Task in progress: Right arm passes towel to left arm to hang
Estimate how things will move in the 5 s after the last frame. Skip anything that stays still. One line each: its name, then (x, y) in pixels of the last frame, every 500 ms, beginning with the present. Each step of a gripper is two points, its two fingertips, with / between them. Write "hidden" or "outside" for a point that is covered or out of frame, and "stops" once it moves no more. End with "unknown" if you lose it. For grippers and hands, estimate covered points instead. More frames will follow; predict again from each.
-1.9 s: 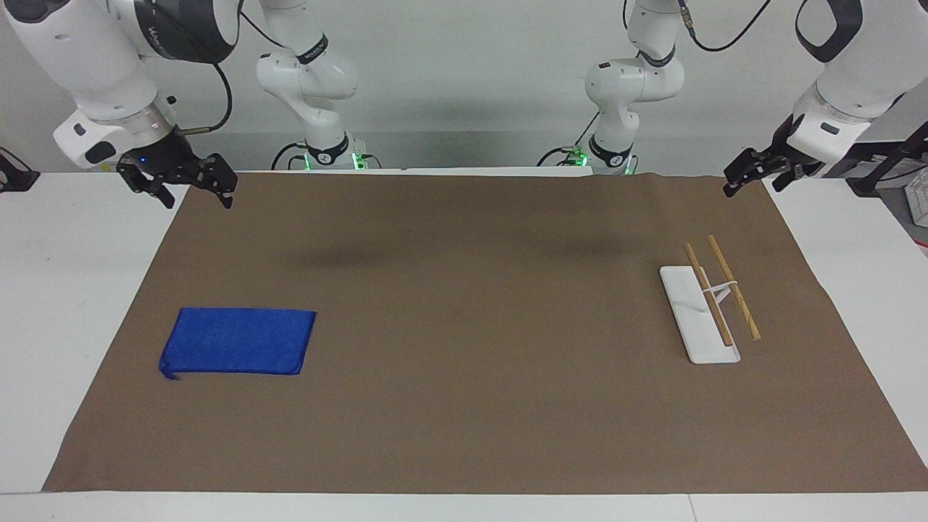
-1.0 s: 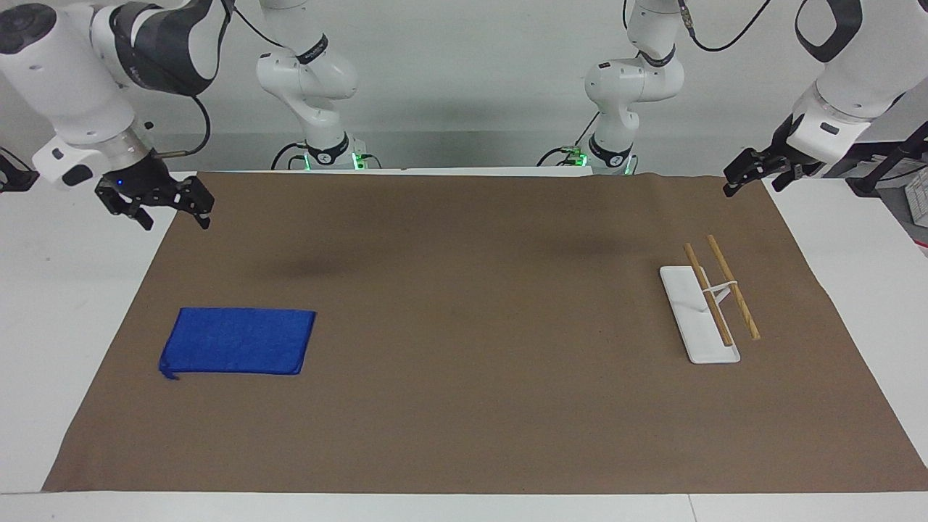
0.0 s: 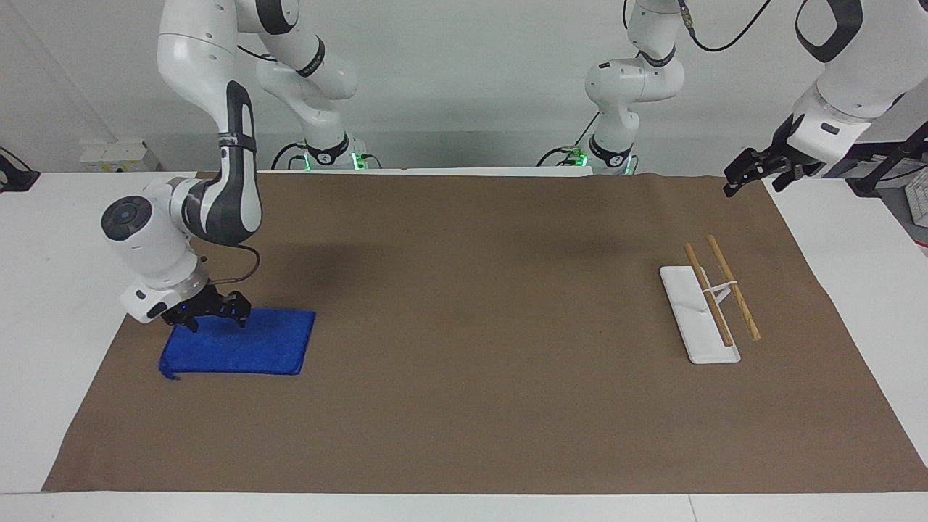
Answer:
blue towel: (238, 341) (238, 341) (238, 341) (239, 340) (244, 336) (276, 318) (333, 285) (408, 253) (484, 239) (509, 234) (515, 232)
robot's left gripper: (731, 192)/(777, 186) (731, 192)/(777, 186) (731, 192)/(777, 186) (731, 192)/(777, 186) (731, 192)/(777, 186) (731, 192)/(777, 186) (728, 198)/(761, 182) (678, 231)/(675, 197) (591, 248)/(575, 212) (546, 267)/(535, 230) (541, 266)/(536, 243)
robot's right gripper: (199, 330)/(242, 325) (202, 336)/(244, 331) (209, 336)/(249, 332) (216, 338)/(250, 334) (233, 336)/(241, 335) (253, 313)/(261, 312) (319, 274)/(326, 275) (403, 239)/(408, 242) (474, 226)/(478, 231) (507, 219)/(511, 223) (506, 219)/(510, 224)

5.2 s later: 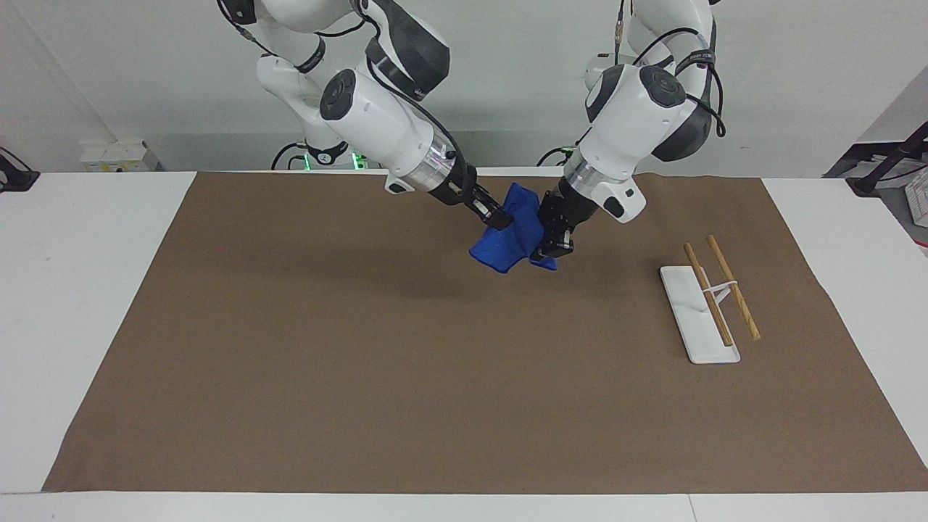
blue towel: (515, 232) (516, 233) (534, 271) (589, 288) (659, 303) (717, 312) (748, 314) (748, 311) (735, 310) (722, 311) (718, 312)
robot's left gripper: (537, 261)/(534, 247) (535, 255)/(535, 254) (542, 259)/(542, 258) (610, 280)/(610, 279) (683, 293)/(682, 292) (758, 298)/(757, 297) (798, 300)/(797, 300) (802, 288)/(802, 287) (773, 272)/(773, 271) (768, 268)/(769, 259) (788, 236)/(809, 213)
robot's right gripper: (506, 219)/(510, 224) (506, 219)/(510, 224) (494, 211)/(514, 229) (390, 238)/(433, 244) (263, 247)/(312, 249) (192, 217)/(244, 220) (192, 204)/(246, 206) stops

